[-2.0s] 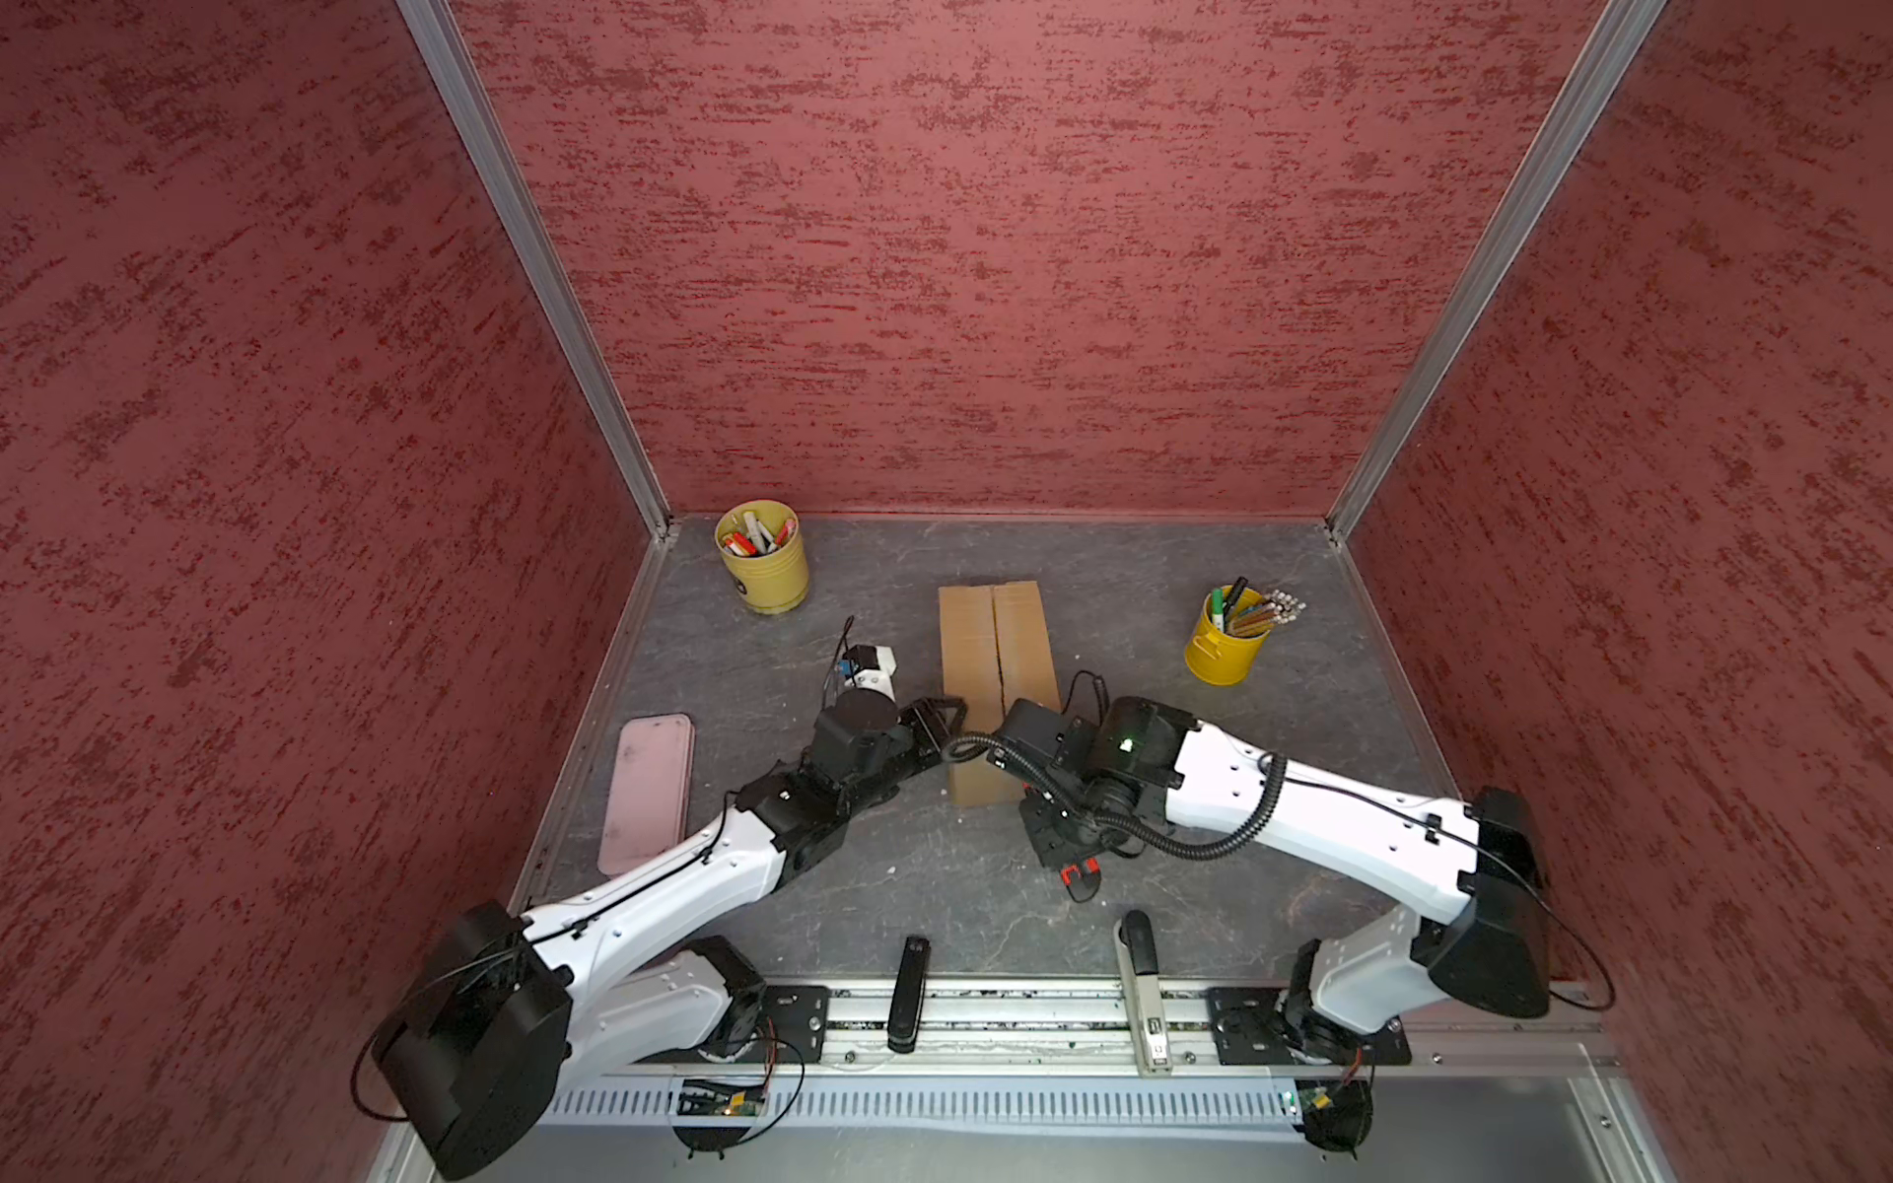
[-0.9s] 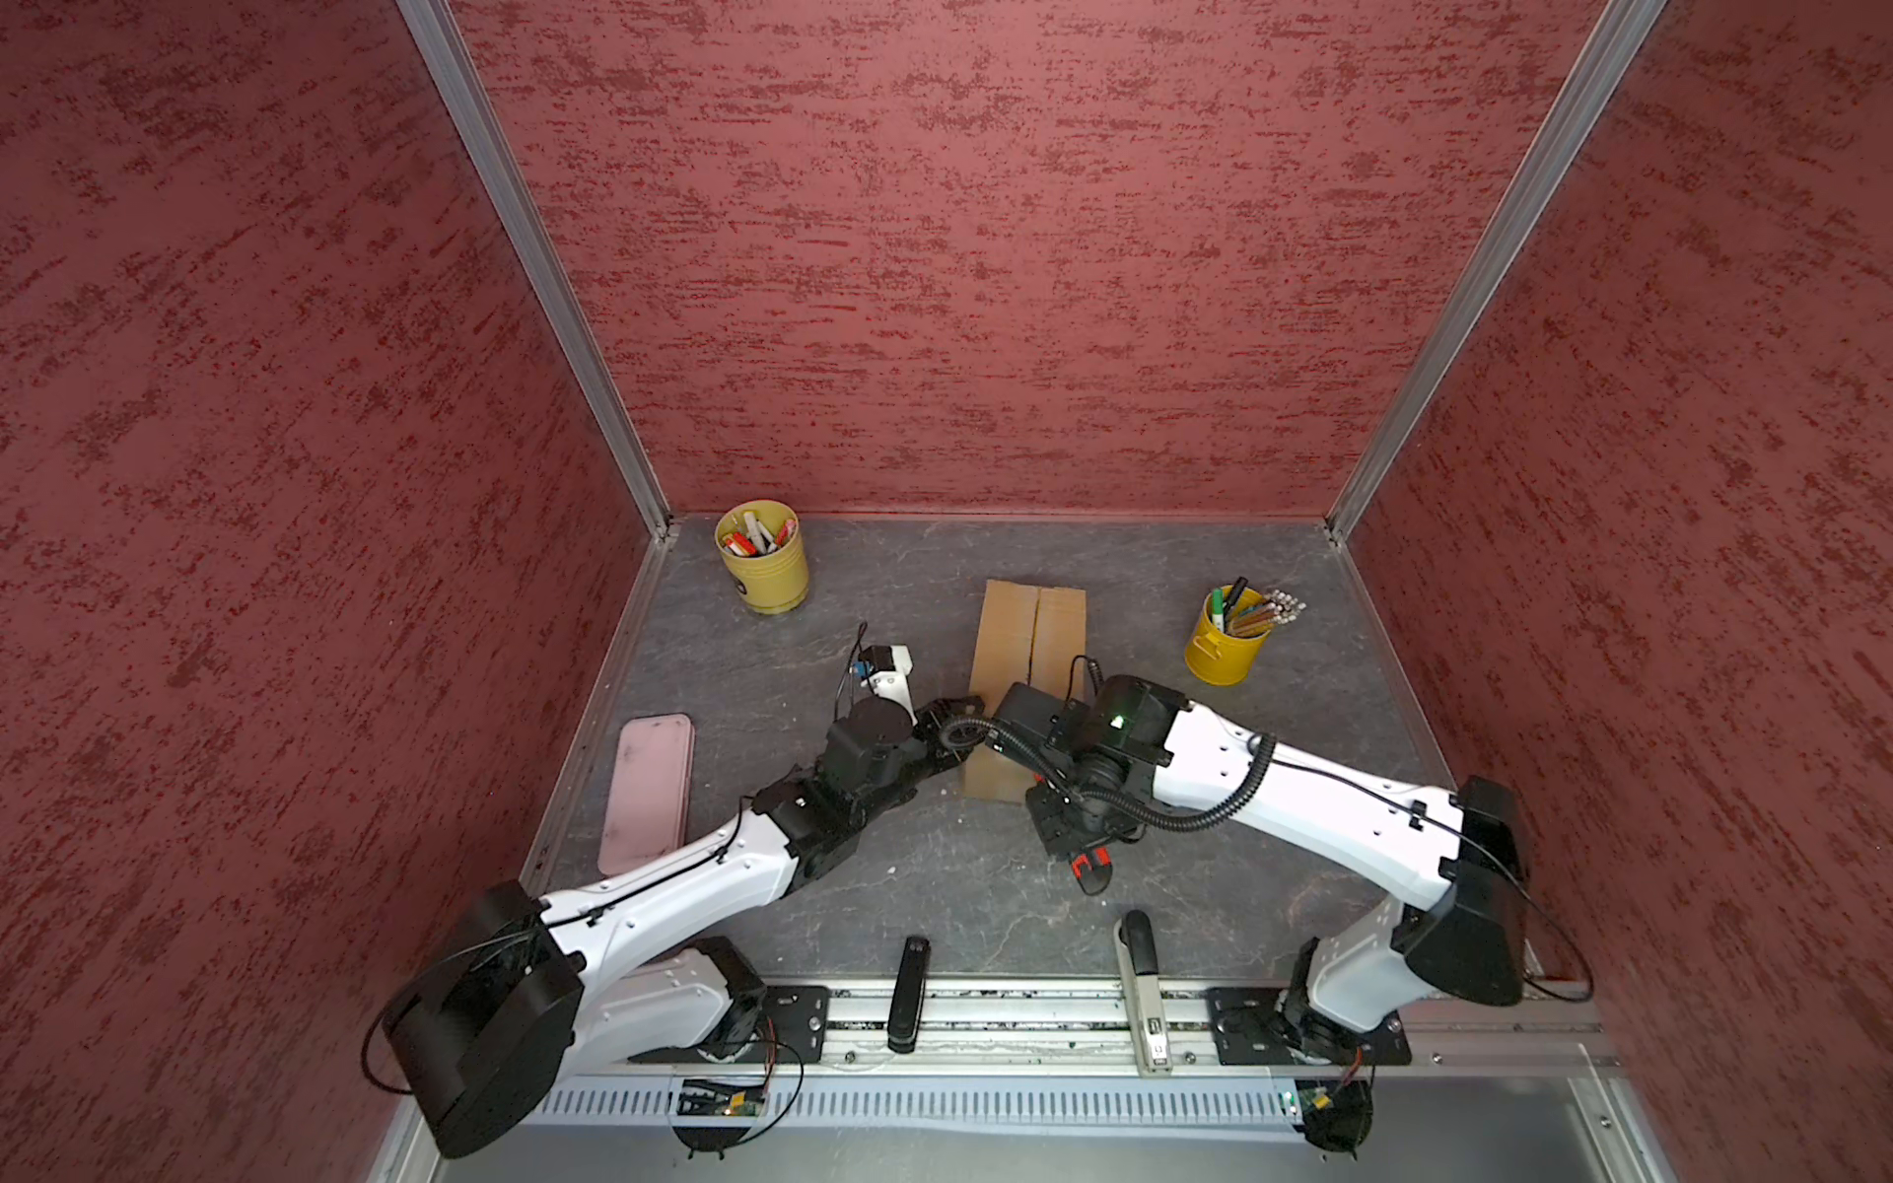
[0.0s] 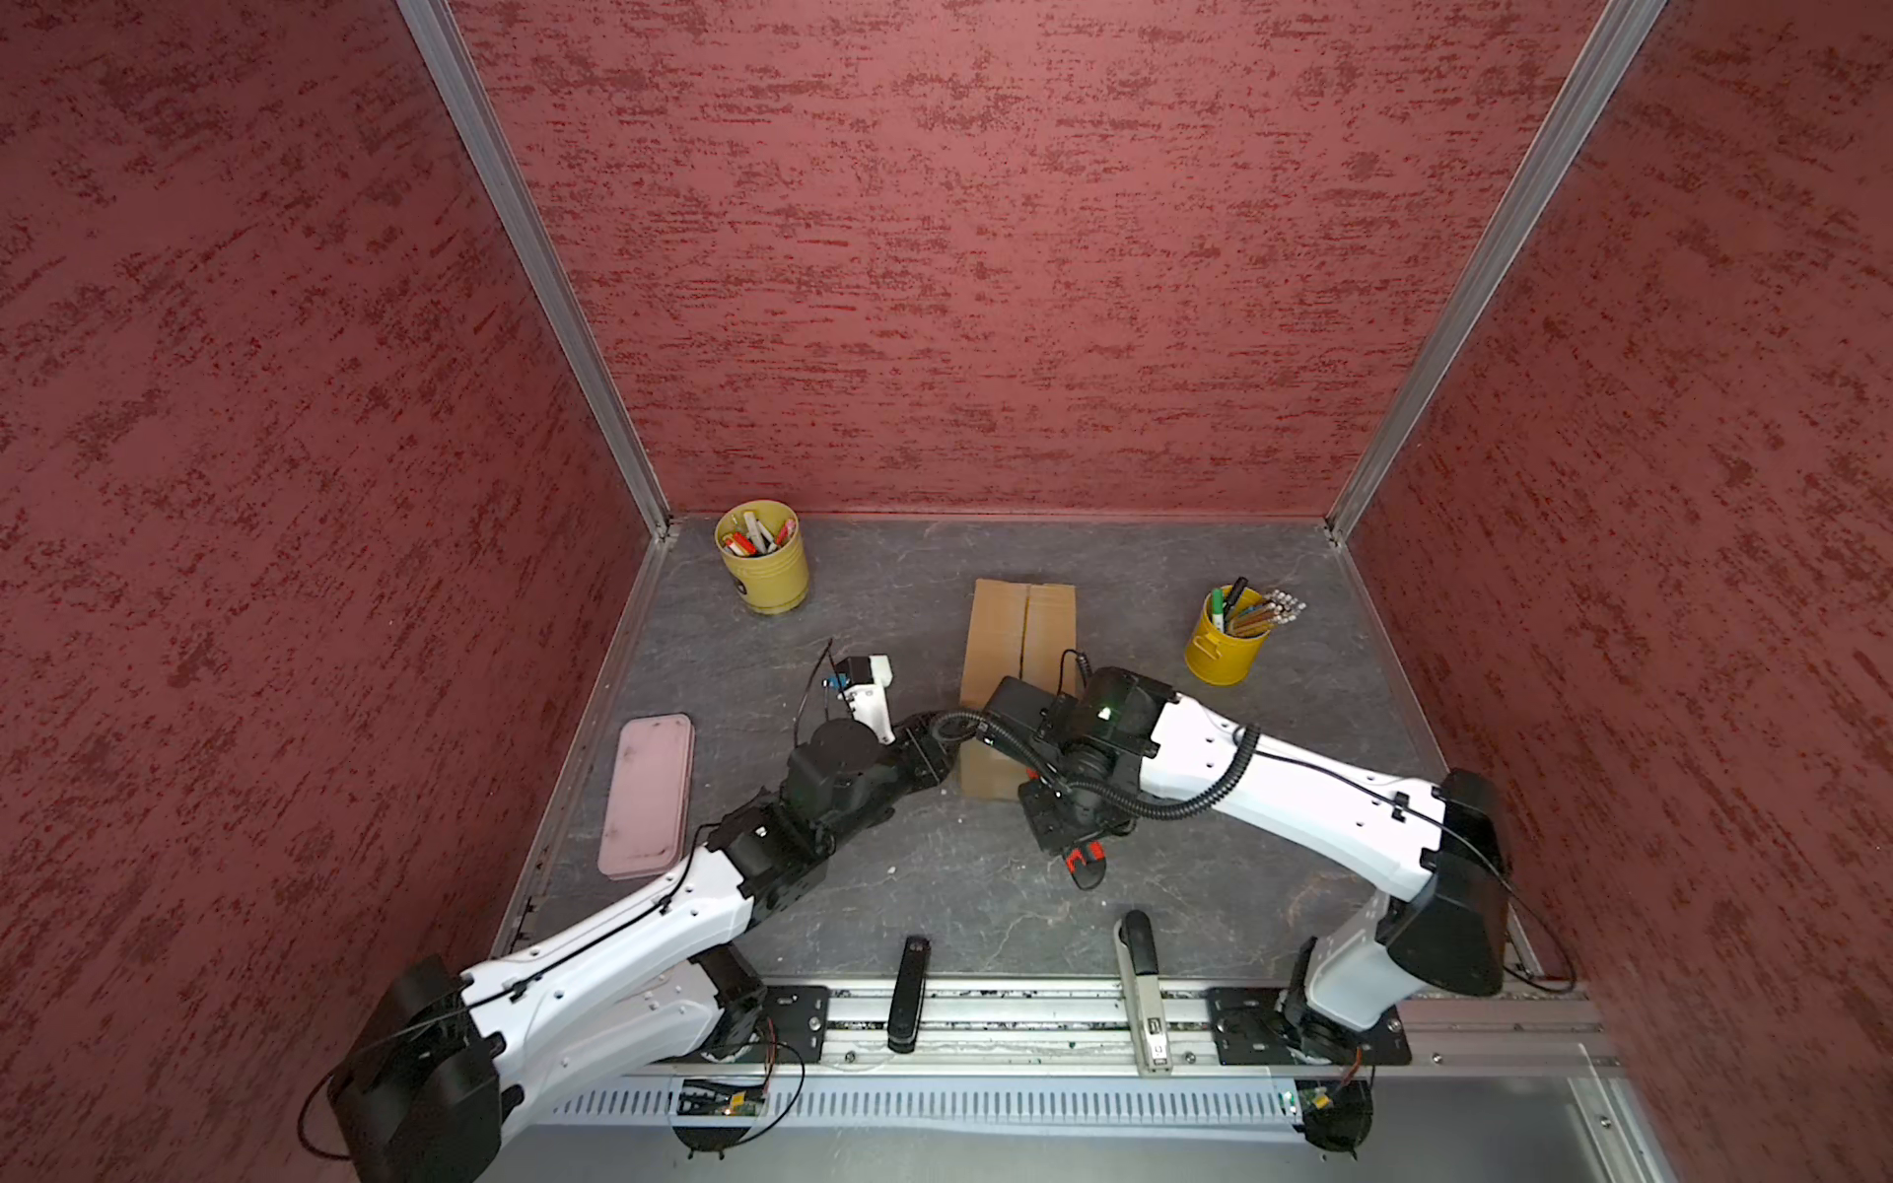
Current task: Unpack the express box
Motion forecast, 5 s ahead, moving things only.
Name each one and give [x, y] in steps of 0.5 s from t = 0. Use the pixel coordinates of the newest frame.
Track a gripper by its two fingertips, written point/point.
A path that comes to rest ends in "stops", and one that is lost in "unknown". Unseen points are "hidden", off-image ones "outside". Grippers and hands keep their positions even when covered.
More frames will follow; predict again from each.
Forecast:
robot's left gripper: [952, 720]/[967, 714] [927, 747]/[939, 742] [966, 758]/[977, 755] [941, 740]/[952, 737] [941, 721]/[951, 717] [966, 727]/[977, 725] [977, 736]/[989, 734] [983, 740]/[994, 738] stops

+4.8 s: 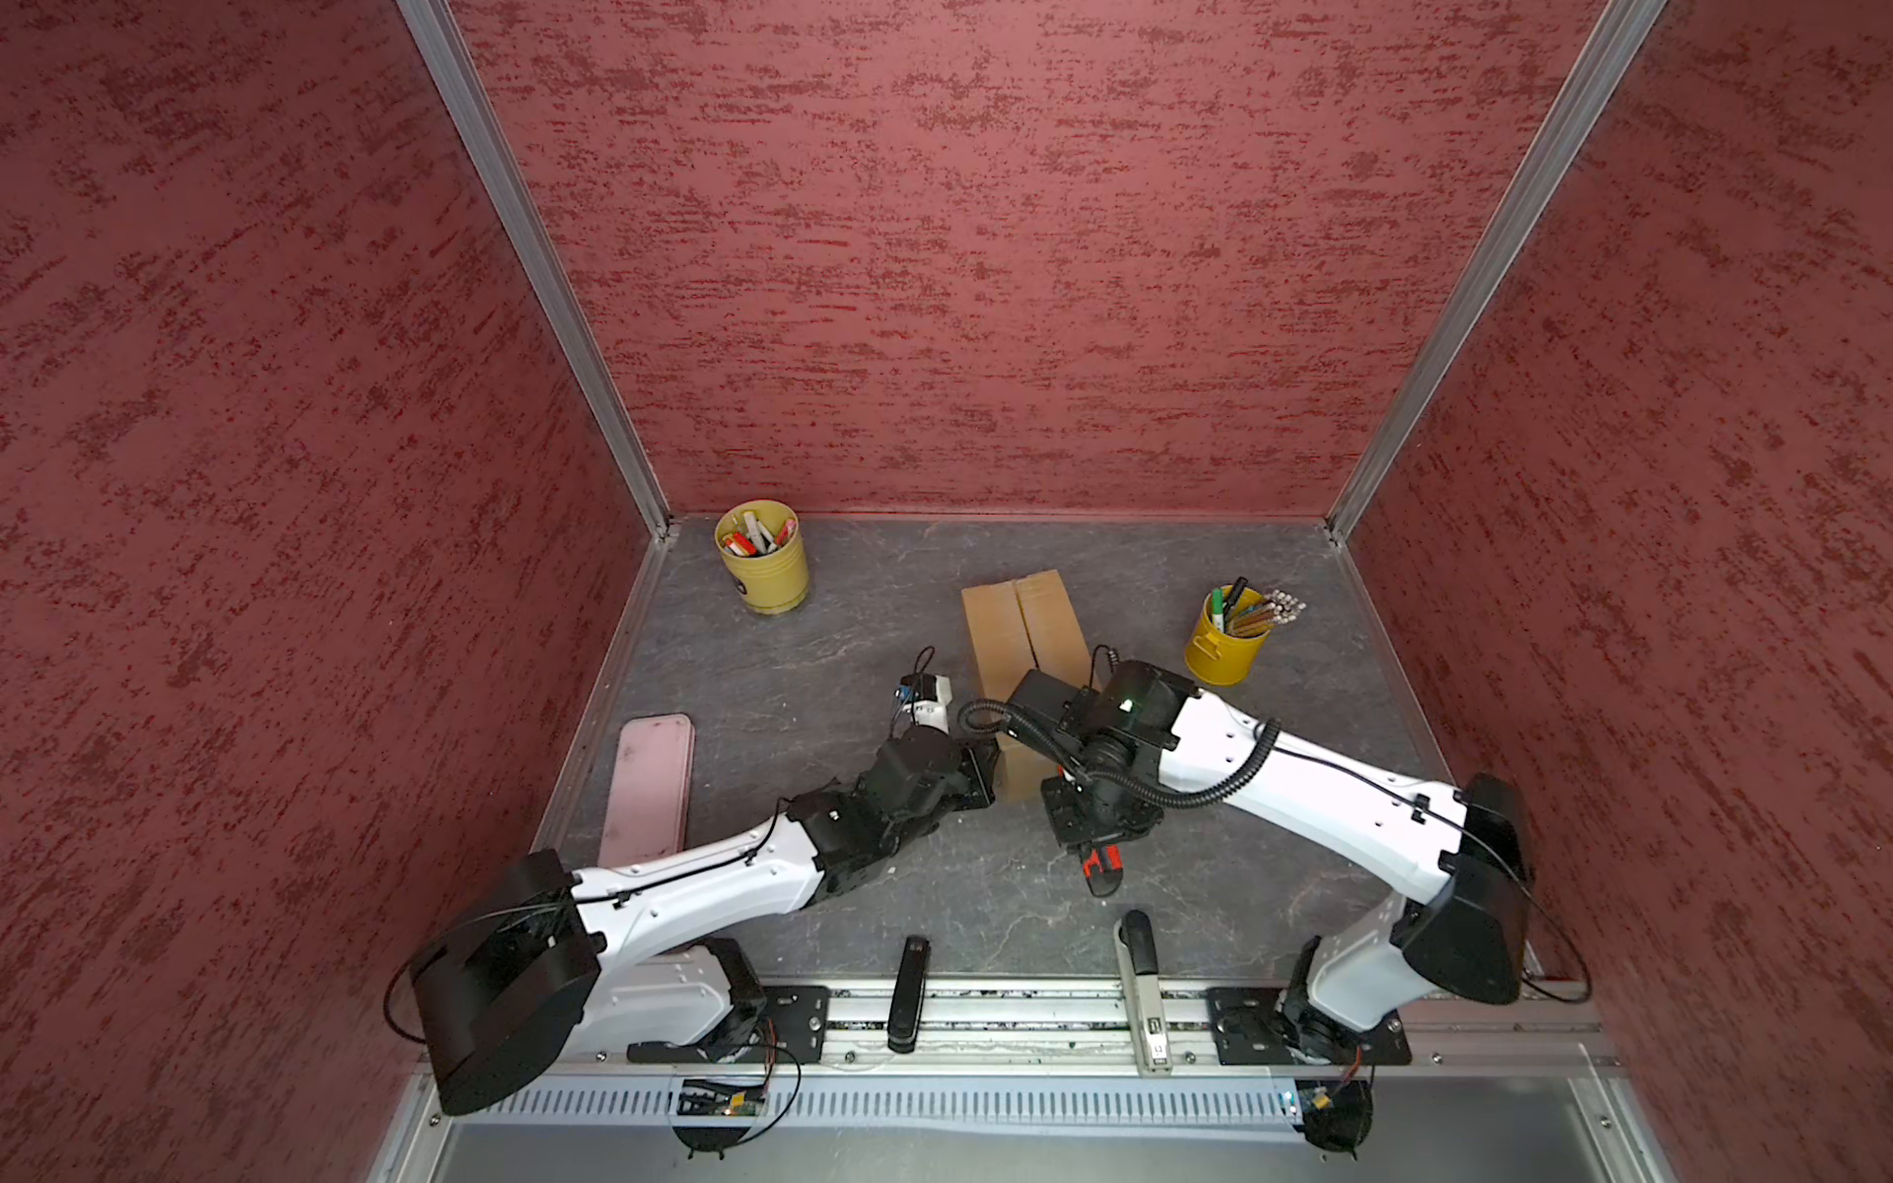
red and black utility knife: [1083, 828] [1074, 831] [1077, 831] [1101, 837] [1126, 843] stops
robot's left gripper: [991, 749]/[1001, 747] [988, 761]/[999, 759] [992, 761]/[1003, 759] [970, 731]/[985, 728] [933, 720]/[948, 716] [987, 760]/[1032, 761] [1004, 786]/[1056, 797] [1005, 777]/[1058, 786] [1000, 764]/[1053, 769] [993, 755]/[1046, 758] [969, 755]/[1022, 753]
robot's right gripper: [1069, 847]/[1100, 839] [1058, 853]/[1087, 843] [1063, 849]/[1092, 838] [1097, 845]/[1127, 833] [1121, 855]/[1152, 842] stops

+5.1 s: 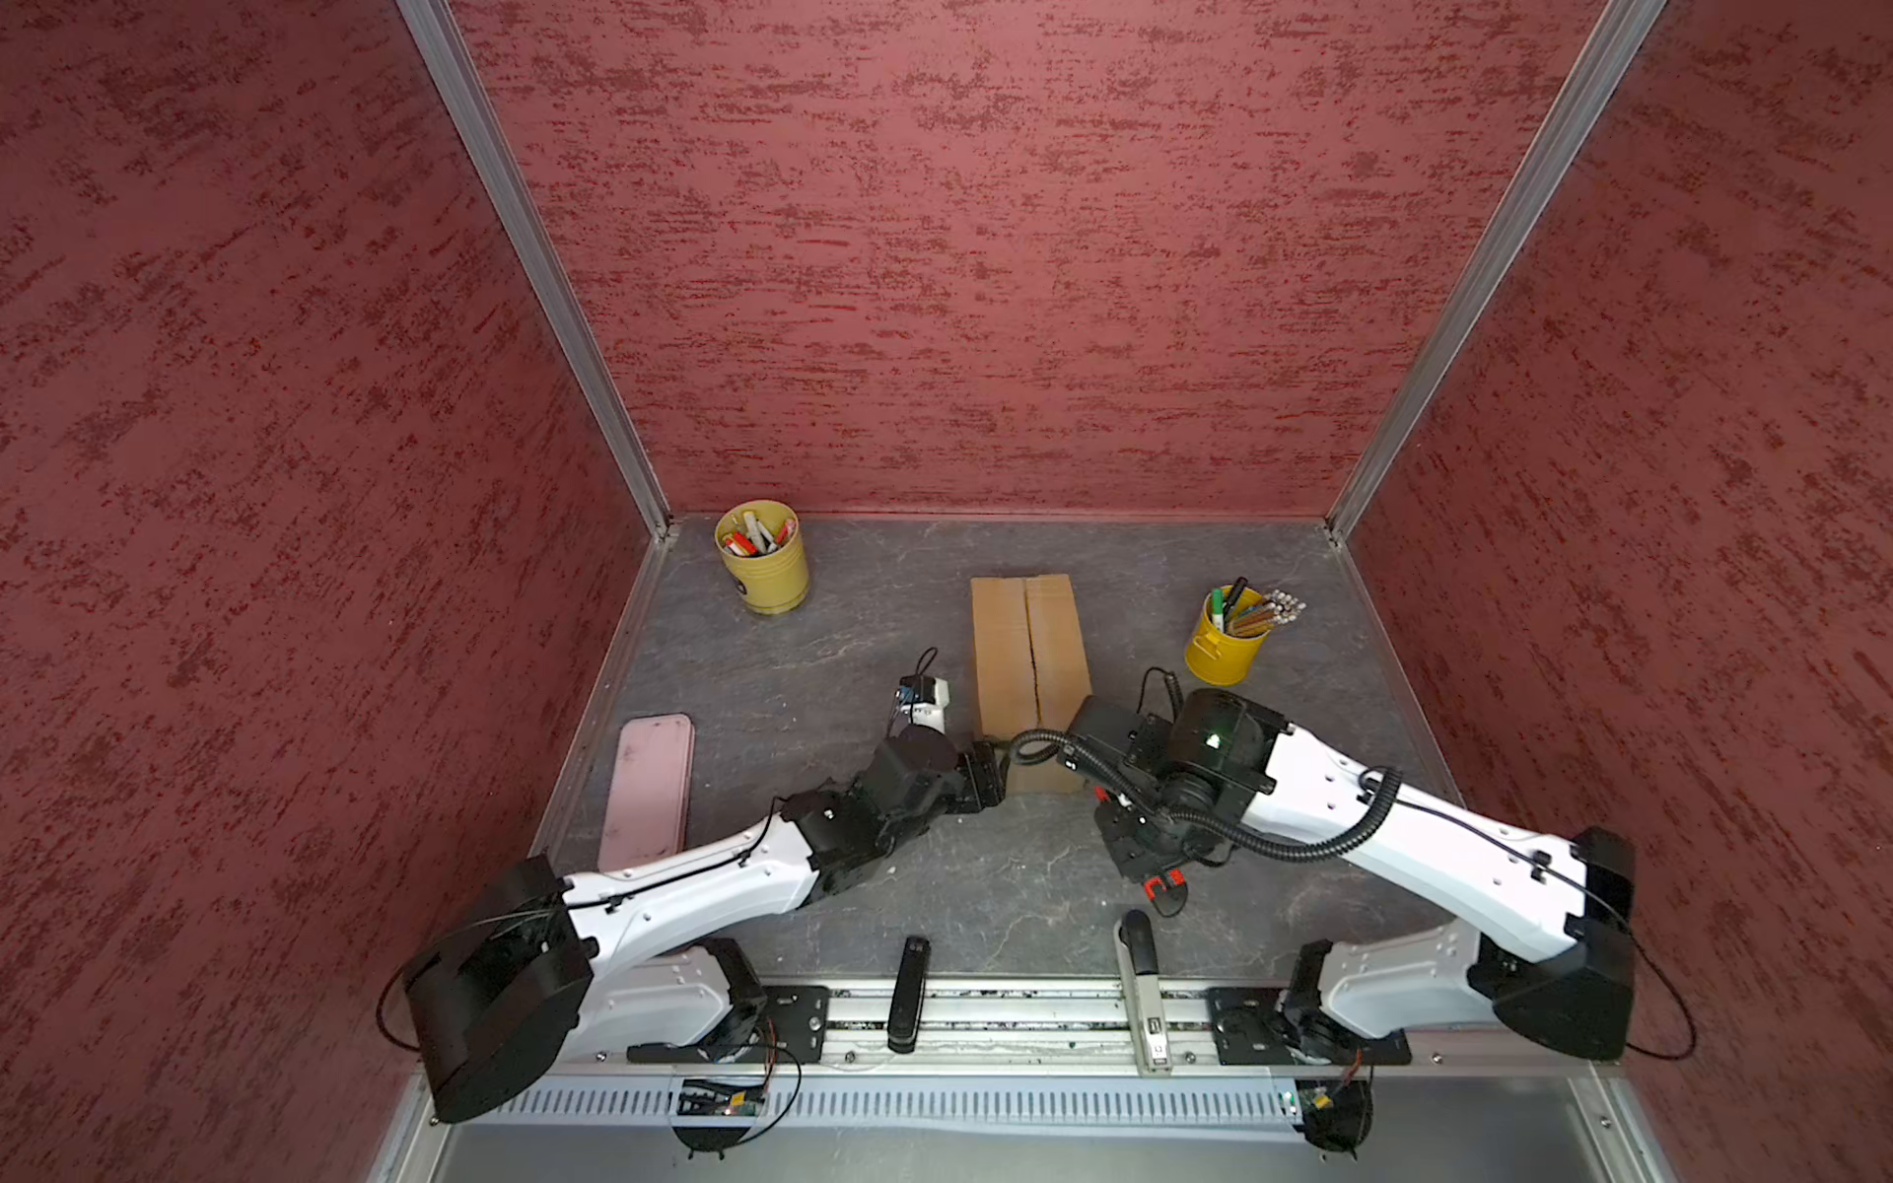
red and black utility knife: [1136, 846] [1151, 799] [1148, 759] [1142, 748] stops
robot's left gripper: [957, 753]/[1009, 749] [896, 735]/[950, 721] [872, 722]/[936, 702] [875, 707]/[940, 687] [871, 709]/[938, 689] [866, 714]/[933, 693] [863, 713]/[929, 690] [870, 671]/[934, 650] [910, 617]/[961, 604] [936, 599]/[985, 587] [946, 596]/[995, 587]
robot's right gripper: [1125, 862]/[1155, 849] [1139, 805]/[1170, 799] [1136, 761]/[1164, 760] [1133, 762]/[1159, 762] [1127, 764]/[1153, 764] [1126, 760]/[1151, 760] [1123, 760]/[1154, 760] [1133, 740]/[1165, 741] [1132, 708]/[1156, 711] [1072, 711]/[1091, 712] [1002, 747]/[1020, 745]

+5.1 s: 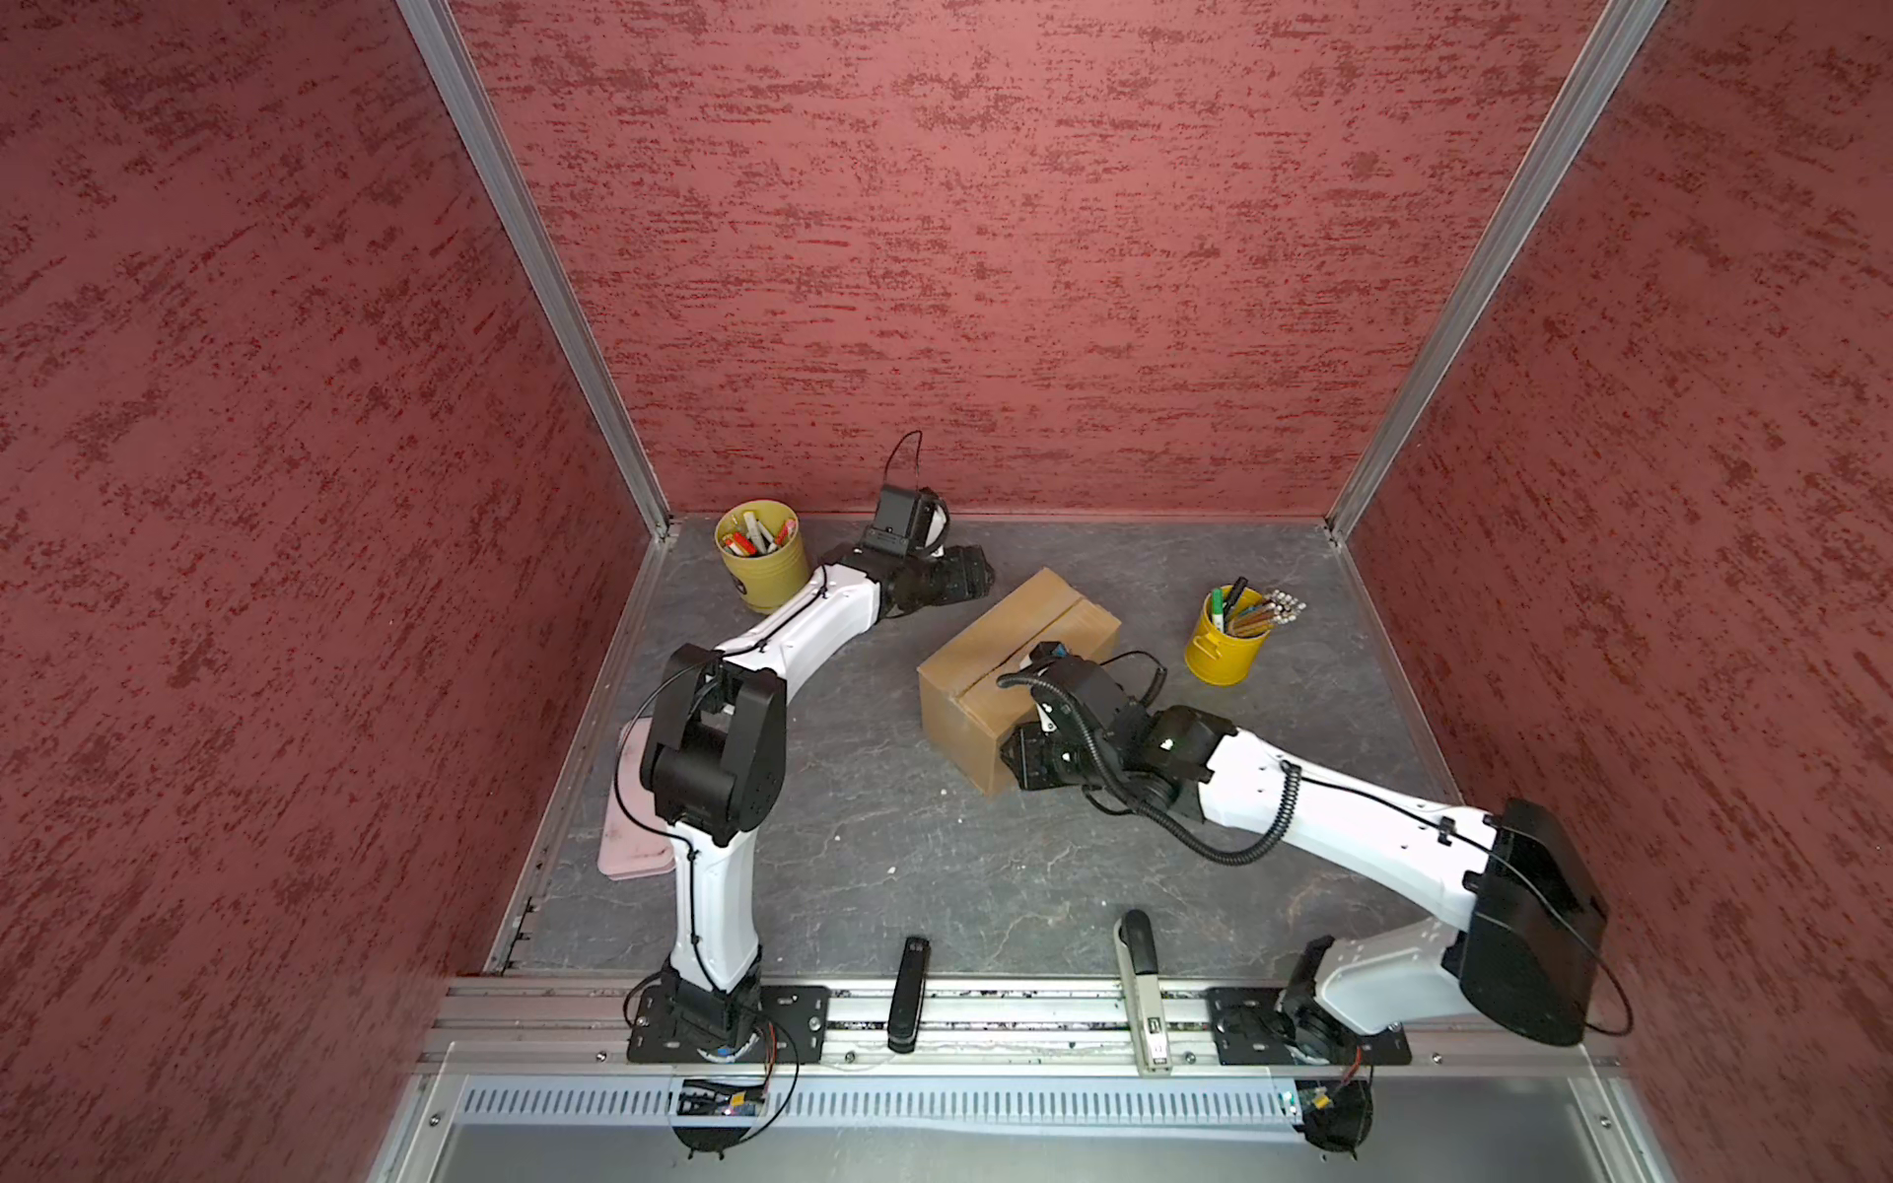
robot's left gripper: [943, 585]/[992, 575] [917, 552]/[970, 541] [896, 652]/[959, 647] [840, 732]/[903, 716] [863, 736]/[919, 717] [850, 708]/[902, 685] [843, 648]/[891, 626] [815, 636]/[867, 613] [825, 742]/[884, 721] [862, 762]/[919, 743] [887, 729]/[941, 712]
robot's right gripper: [1004, 752]/[1022, 750] [1099, 655]/[1121, 656] [1112, 584]/[1132, 586] [1097, 582]/[1116, 583] [1086, 594]/[1103, 595] [1085, 635]/[1103, 636] [1092, 704]/[1111, 704] [1114, 662]/[1136, 663] [1085, 619]/[1105, 617] [1070, 636]/[1088, 634] [1077, 682]/[1096, 680]

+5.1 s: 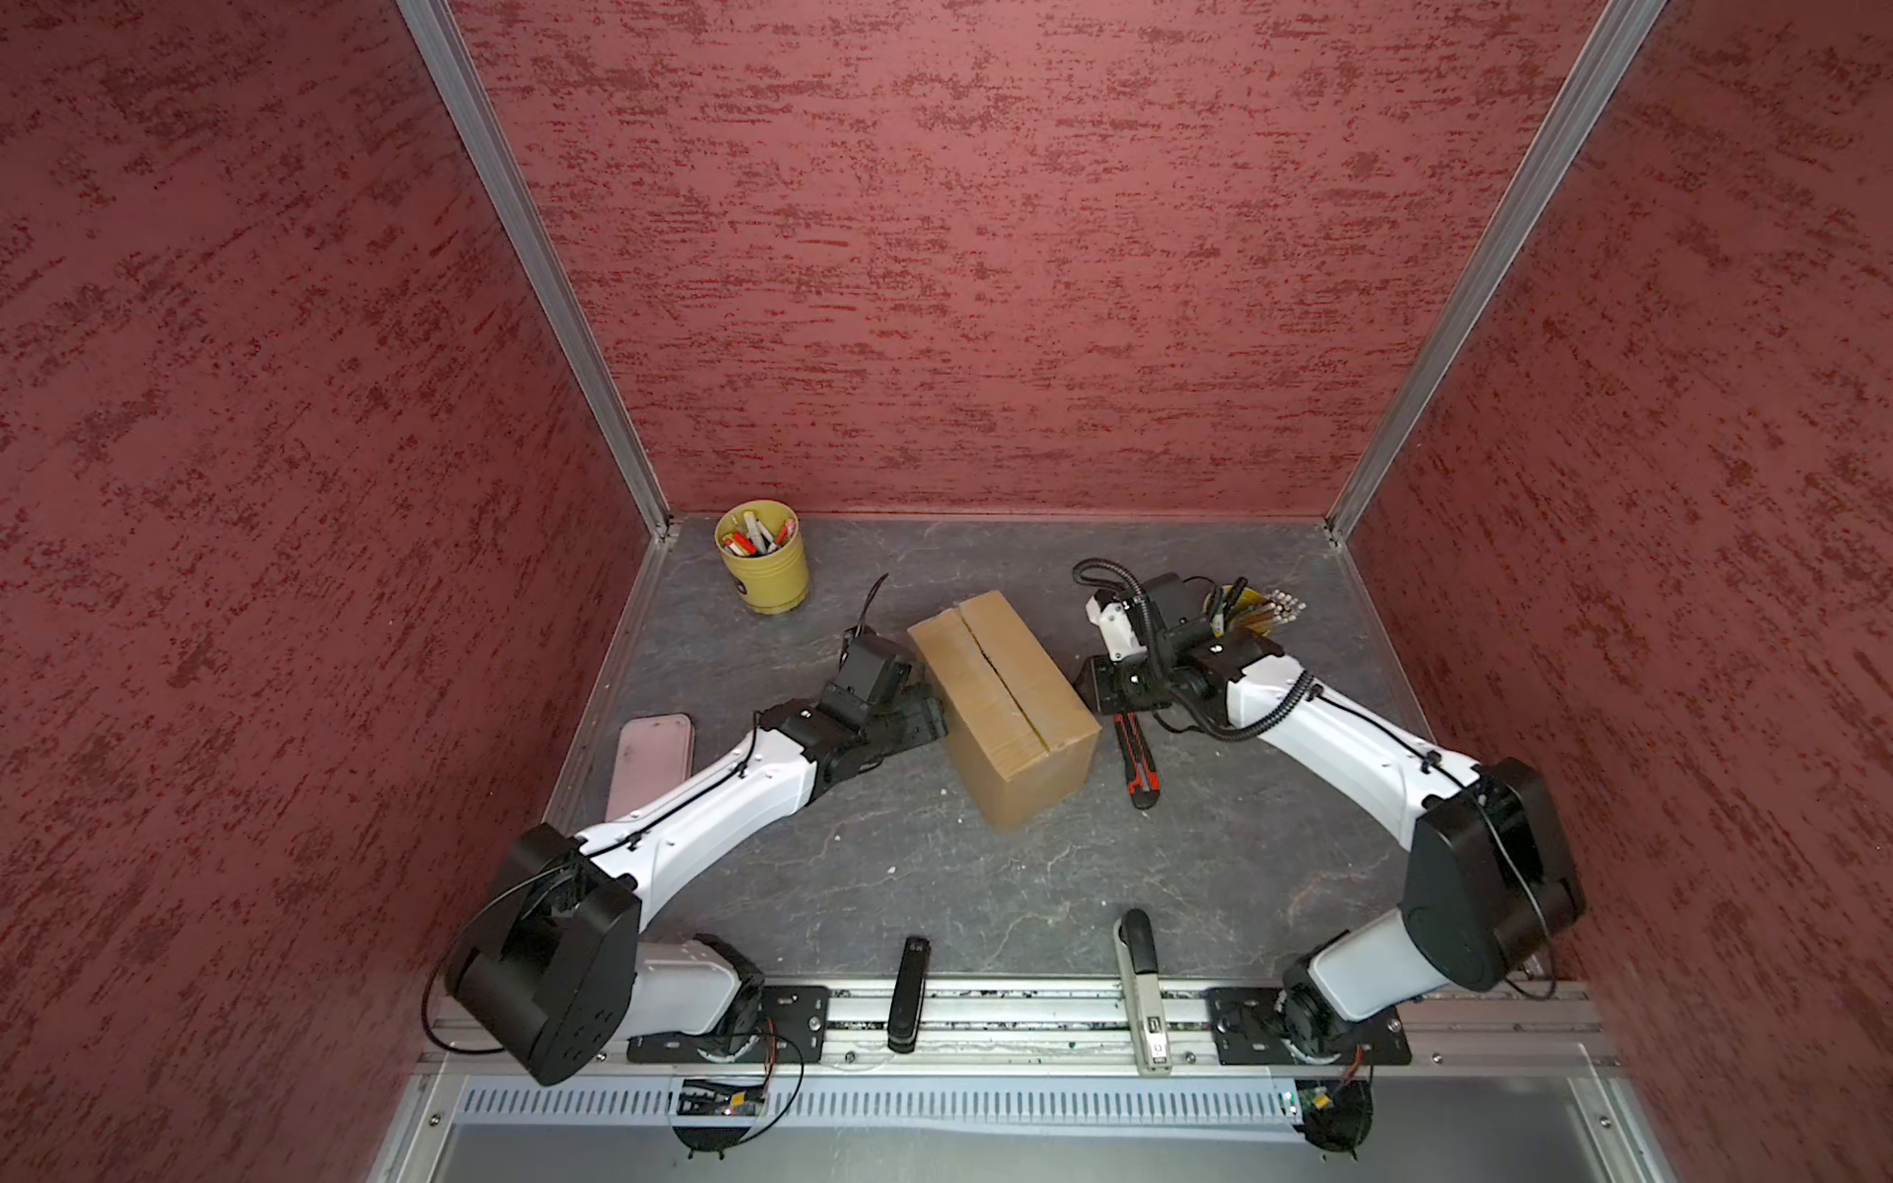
red and black utility knife: [1136, 745] [1135, 745] [1133, 745] [1133, 745] [1136, 719] [1141, 674] [1128, 660] [1116, 655] stops
robot's left gripper: [888, 726]/[941, 708] [876, 735]/[929, 716] [862, 742]/[916, 721] [857, 743]/[911, 722] [855, 731]/[910, 709] [896, 673]/[960, 653] [1004, 636]/[1060, 626] [1077, 627]/[1120, 621] [1111, 627]/[1123, 625] stops
robot's right gripper: [1072, 692]/[1090, 690] [1093, 695]/[1125, 697] [1112, 752]/[1150, 754] [1123, 769]/[1159, 770] [1126, 771]/[1151, 770] [1133, 715]/[1159, 714] [1143, 693]/[1170, 691] [1106, 696]/[1133, 692] [1098, 690]/[1125, 687] [1098, 688]/[1124, 686] [1090, 672]/[1125, 669]

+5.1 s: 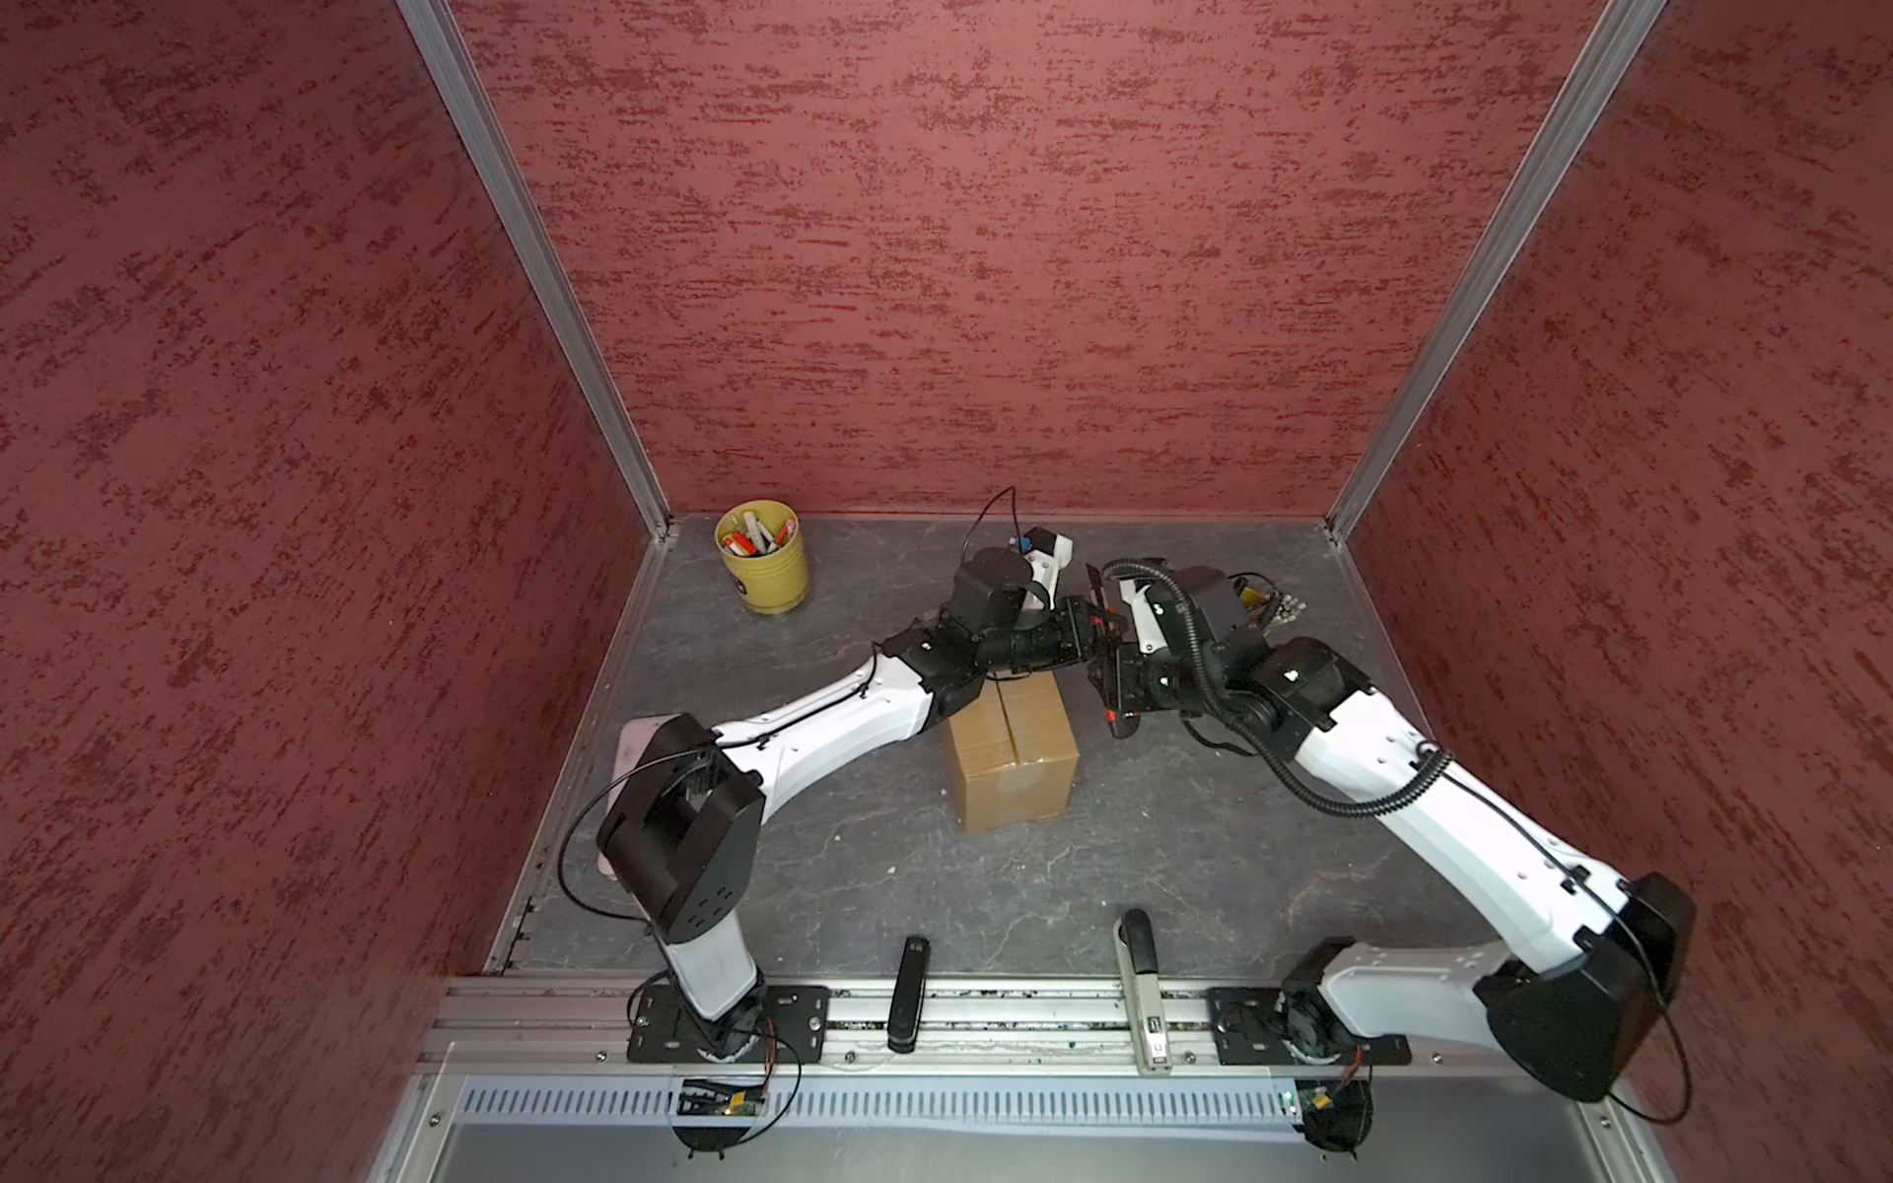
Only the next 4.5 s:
red and black utility knife: [1112, 651] [1110, 654] [1115, 669] [1135, 714] [1147, 797] [1136, 870] [1113, 886] [1105, 873] [1109, 857] [1106, 843]
robot's left gripper: [1120, 629]/[1127, 626] [1119, 631]/[1126, 628] [1108, 639]/[1126, 632] [1043, 623]/[1077, 610] [939, 588]/[991, 578] [907, 590]/[964, 582] [903, 577]/[961, 568] [921, 582]/[975, 575] [933, 587]/[986, 582] [937, 597]/[989, 592]
robot's right gripper: [1088, 672]/[1123, 670] [1089, 674]/[1118, 671] [1093, 681]/[1119, 678] [1126, 726]/[1153, 723] [1129, 813]/[1158, 806] [1117, 890]/[1147, 880] [1093, 909]/[1122, 897] [1081, 893]/[1111, 881] [1093, 876]/[1123, 866] [1089, 862]/[1119, 851]

